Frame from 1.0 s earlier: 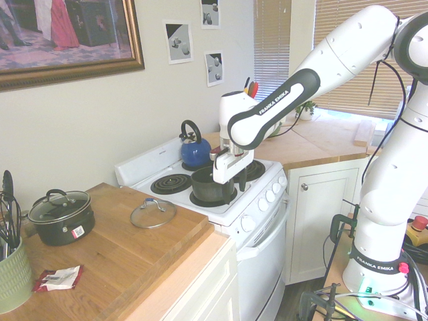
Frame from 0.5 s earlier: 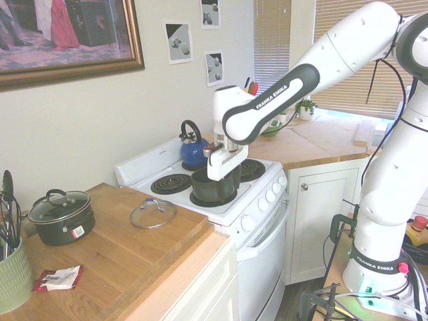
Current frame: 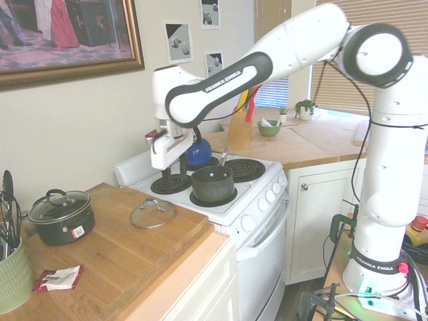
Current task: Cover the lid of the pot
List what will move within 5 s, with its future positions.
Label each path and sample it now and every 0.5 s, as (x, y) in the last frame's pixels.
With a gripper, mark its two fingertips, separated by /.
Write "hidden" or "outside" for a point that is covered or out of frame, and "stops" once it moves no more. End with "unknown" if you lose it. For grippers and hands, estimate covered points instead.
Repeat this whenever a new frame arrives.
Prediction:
small glass pot lid: (153, 213) (153, 213) (153, 213) (153, 213) (153, 213) (153, 201) (152, 185) (162, 157) (187, 151) (209, 159) (213, 166)
robot gripper: (169, 190)/(184, 179) (151, 202)/(165, 188) (146, 212)/(159, 196) (148, 214)/(159, 199) (149, 211)/(156, 202) (149, 198)/(154, 191) (150, 180)/(153, 176) (160, 151)/(164, 148) (186, 145)/(189, 143) (207, 153)/(210, 150) (211, 160)/(214, 157)

